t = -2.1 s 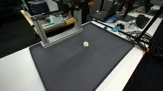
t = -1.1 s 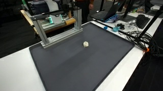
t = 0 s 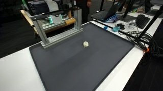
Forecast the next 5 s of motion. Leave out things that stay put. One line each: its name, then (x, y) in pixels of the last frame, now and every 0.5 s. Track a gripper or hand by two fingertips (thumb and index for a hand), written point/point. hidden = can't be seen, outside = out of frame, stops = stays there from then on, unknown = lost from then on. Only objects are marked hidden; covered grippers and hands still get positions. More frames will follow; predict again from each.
gripper: outside outside (68, 0)/(78, 0) (67, 1)/(76, 1) (65, 5)/(74, 4) (65, 5)/(74, 5) (65, 6)/(73, 5) (66, 6)/(73, 6) (66, 6)/(73, 5) stops

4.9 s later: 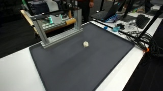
wooden dough roller: (70, 19) (71, 19) (72, 19) (74, 21) (78, 22) (85, 26) (87, 29) (86, 34) (86, 37) (86, 38) (86, 39)
bystander's hand: (90, 6)/(91, 8) (89, 6)/(90, 7) (90, 5)/(91, 7) (94, 7)/(95, 8) (98, 8)/(99, 10) stops
gripper: (66, 7)/(71, 6) (67, 7)/(71, 6) (67, 6)/(72, 6) (71, 5)/(77, 5) (72, 7)/(78, 6) (83, 11)/(88, 10) (84, 15)/(88, 15) (84, 22)/(88, 21) (83, 26)/(88, 25) (84, 27)/(88, 26) (83, 29)/(88, 27)

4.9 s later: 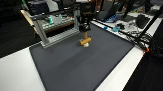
wooden dough roller: (86, 39) (86, 40) (85, 40) (86, 41) (87, 41) (88, 42) (86, 40) (85, 40) (86, 40) (87, 41) (88, 42)
gripper: (83, 28)/(88, 27) (84, 29)/(88, 28) (83, 30)/(88, 29) (84, 30)/(89, 29) (85, 31)/(90, 30) (86, 31)/(91, 30) (85, 30)/(89, 29) (84, 30)/(88, 29) (85, 30)/(89, 29) (86, 31)/(91, 30) (86, 31)/(90, 30)

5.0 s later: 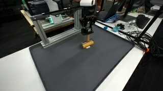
wooden dough roller: (88, 42) (87, 41) (86, 40) (85, 40) (88, 42) (90, 43) (91, 34) (88, 19) (89, 21) (90, 24) (90, 30)
gripper: (86, 31)/(90, 30) (85, 31)/(89, 30) (83, 30)/(88, 29) (84, 31)/(89, 30) (86, 32)/(91, 31) (87, 33)/(92, 32) (88, 20)/(92, 18) (87, 6)/(90, 5) (87, 7)/(89, 6) (90, 10)/(91, 9) (91, 16)/(90, 14)

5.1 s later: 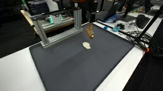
wooden dough roller: (90, 32) (89, 34) (86, 38) (86, 39) (86, 41) (86, 42) (87, 43) (88, 43) (88, 43) (86, 44) (83, 45)
gripper: (92, 18)/(90, 15) (92, 21)/(89, 18) (87, 27)/(85, 24) (88, 28)/(85, 25) (88, 30)/(86, 27) (88, 33)/(86, 30) (89, 33)/(86, 30) (89, 33)/(87, 30) (89, 34)/(86, 31) (86, 34)/(84, 31) (84, 35)/(81, 32)

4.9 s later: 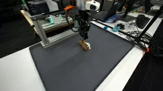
wooden dough roller: (84, 45) (80, 46) (88, 38) (86, 41) (82, 42) (85, 33) (87, 23) (83, 19) (80, 18) (77, 18) (74, 19)
bystander's hand: outside outside (94, 8)/(95, 10) (94, 8)/(95, 10) outside outside (96, 8)/(97, 10) (99, 8)/(100, 9) (103, 9)/(104, 11) (101, 9)/(103, 10) (101, 8)/(102, 10)
gripper: (84, 35)/(82, 32) (81, 37)/(79, 34) (88, 26)/(86, 24) (88, 31)/(86, 28) (81, 34)/(80, 31) (84, 28)/(84, 25) (84, 8)/(86, 7) (79, 3)/(81, 3) (76, 3)/(80, 2) (73, 3)/(77, 2) (70, 6)/(75, 6)

